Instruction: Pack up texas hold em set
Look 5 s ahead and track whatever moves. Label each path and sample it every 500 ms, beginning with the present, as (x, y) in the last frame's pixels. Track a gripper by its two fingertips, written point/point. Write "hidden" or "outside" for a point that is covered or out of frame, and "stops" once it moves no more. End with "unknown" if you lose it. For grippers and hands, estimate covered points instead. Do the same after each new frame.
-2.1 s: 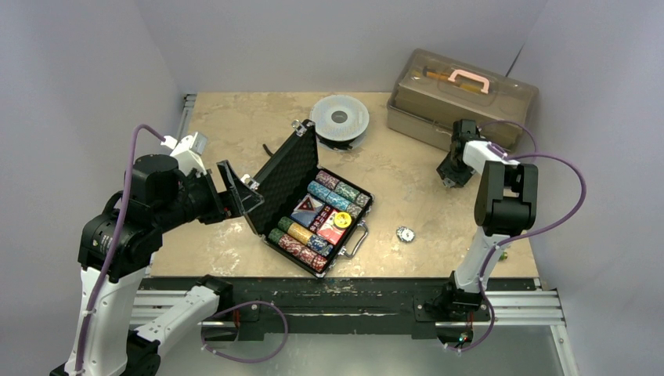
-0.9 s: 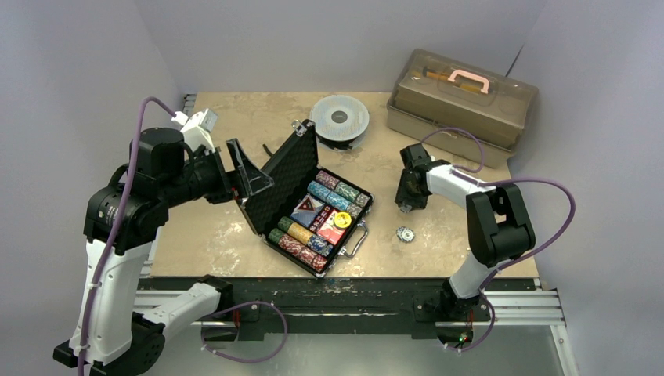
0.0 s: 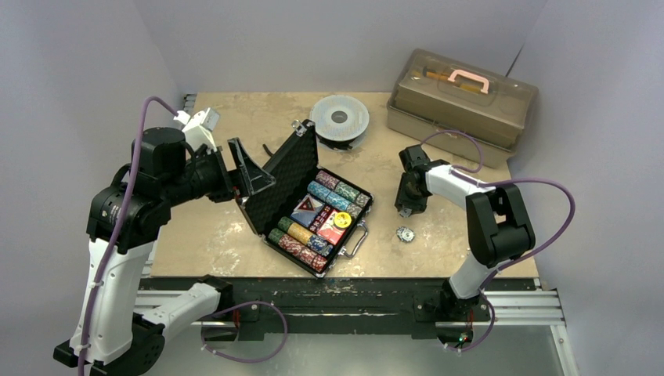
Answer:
blue and white poker chip: (406, 211) (404, 212) (385, 225) (385, 226) (385, 226) (385, 226) (385, 227) (387, 227) (387, 228) (376, 229) (373, 230)
robot's right gripper: (400, 210)/(408, 212) (400, 208)/(407, 210) (394, 210)/(410, 213) (375, 227)/(389, 225) (376, 228)/(389, 225) (375, 227)/(388, 225) (376, 227)/(390, 226) (378, 227)/(391, 226) (381, 226)/(389, 226) (387, 223)/(394, 222) (371, 222)/(390, 221)

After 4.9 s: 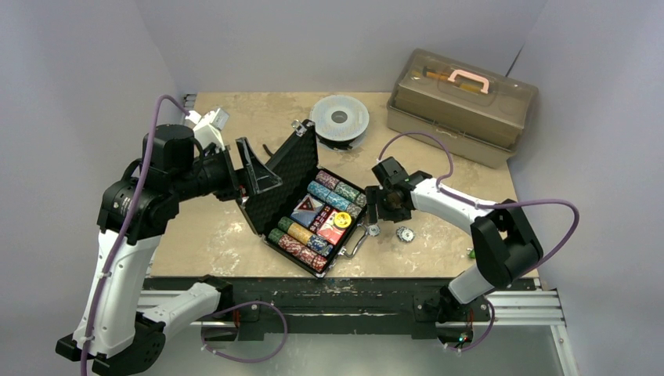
blue and white poker chip: (373, 230) (373, 230) (373, 230) (379, 227) (381, 226) (382, 226) (382, 226) (383, 226) (387, 226) (395, 224) (403, 230)
robot's right gripper: (372, 222)/(390, 220) (366, 234)/(384, 231) (371, 233)/(387, 231) (373, 220)/(386, 220) (373, 223)/(385, 222) (373, 225)/(383, 224) (374, 225)/(382, 224) (376, 226)/(384, 226) (382, 225)/(390, 225) (390, 220)/(398, 220) (403, 227)/(411, 228)

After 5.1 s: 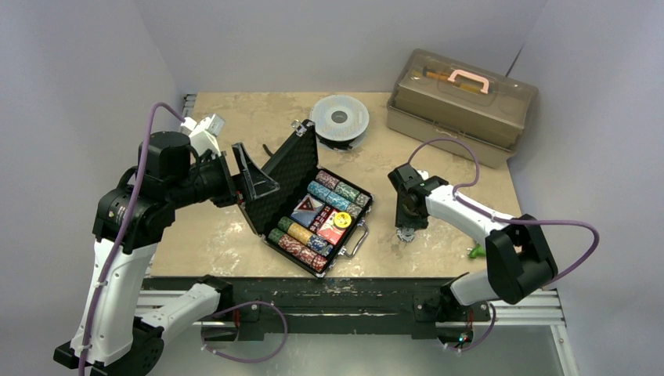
robot's left gripper: (256, 192)/(278, 187) (256, 192)/(278, 187) (256, 192)/(278, 187) (256, 193)/(278, 187) (252, 198)/(274, 193) (251, 199)/(273, 194) (251, 198)/(273, 194) (255, 199)/(277, 194) (260, 202)/(281, 197) stops
robot's right gripper: (403, 227)/(411, 228) (402, 229)/(412, 230) (397, 229)/(414, 231) (392, 231)/(419, 243) (394, 227)/(413, 240) (396, 228)/(408, 235) (390, 225)/(412, 235) (388, 216)/(416, 212) (388, 236)/(411, 224) (392, 240)/(410, 229) (398, 237)/(407, 231)

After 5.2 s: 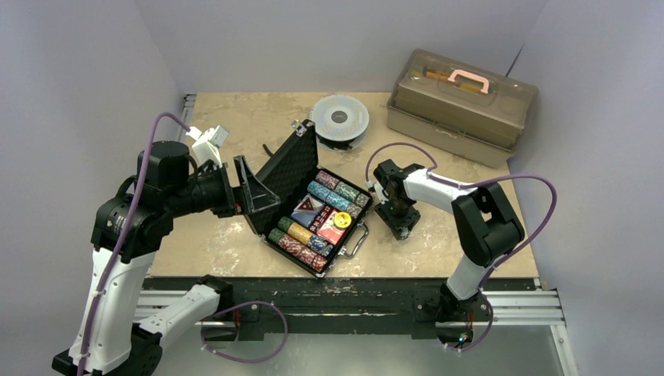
robot's right gripper: (398, 237)/(406, 231) (385, 228)/(411, 217) (391, 224)/(416, 241) (392, 215)/(410, 235) (397, 228)/(411, 246) (397, 230)/(410, 245) (394, 226)/(406, 239) (397, 230)/(405, 239) (390, 222)/(412, 238) (388, 222)/(412, 228) (391, 228)/(411, 232)

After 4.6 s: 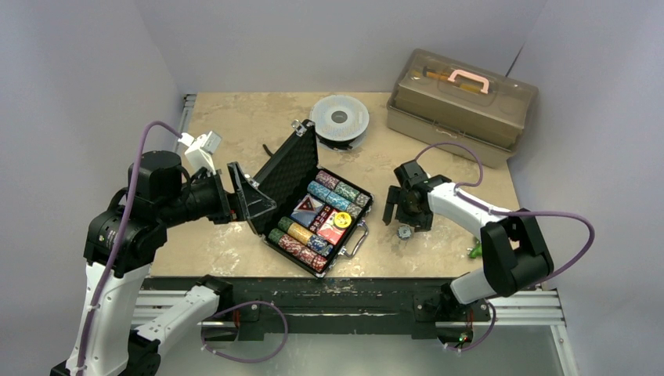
blue and white poker chip: (405, 232) (405, 232) (405, 232) (404, 232) (402, 232) (404, 232) (400, 214) (394, 196) (395, 202) (396, 208) (392, 194)
robot's left gripper: (255, 207)/(275, 204) (254, 207)/(275, 204) (254, 207)/(275, 204) (254, 207)/(275, 204) (254, 207)/(275, 204) (254, 207)/(275, 205) (260, 204)/(278, 202) (307, 190)/(327, 186) (344, 177)/(361, 169) (362, 203)/(380, 209) (374, 196)/(390, 199)
robot's right gripper: (388, 223)/(412, 229) (391, 229)/(411, 232) (395, 233)/(409, 235) (394, 233)/(407, 235) (396, 233)/(405, 235) (398, 232)/(408, 233) (398, 223)/(408, 223) (385, 192)/(395, 190) (390, 201)/(400, 199) (388, 210)/(399, 211) (385, 193)/(395, 198)

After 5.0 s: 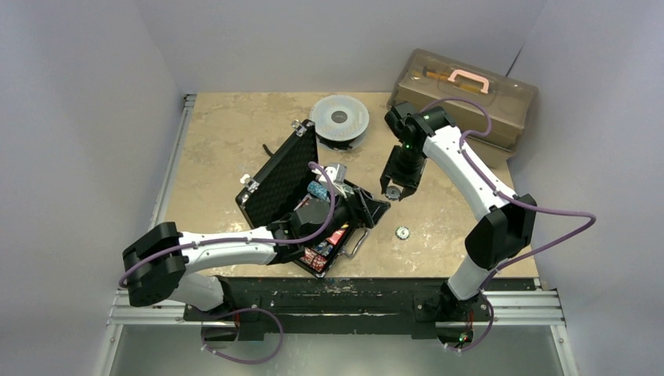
robot's left gripper: (373, 199)/(389, 202) (380, 196)/(390, 195) (381, 198)/(388, 194) (385, 195)/(388, 193) (371, 200)/(372, 200) (317, 237)/(317, 238) (324, 242)/(325, 242) stops
robot's right gripper: (385, 193)/(396, 198) (382, 193)/(391, 199) (380, 192)/(389, 199) (380, 195)/(390, 202) (376, 186)/(404, 201) (397, 217)/(427, 227) (392, 217)/(421, 224) (391, 217)/(420, 225) (389, 217)/(418, 225) (390, 223)/(418, 232) (388, 224)/(416, 233)

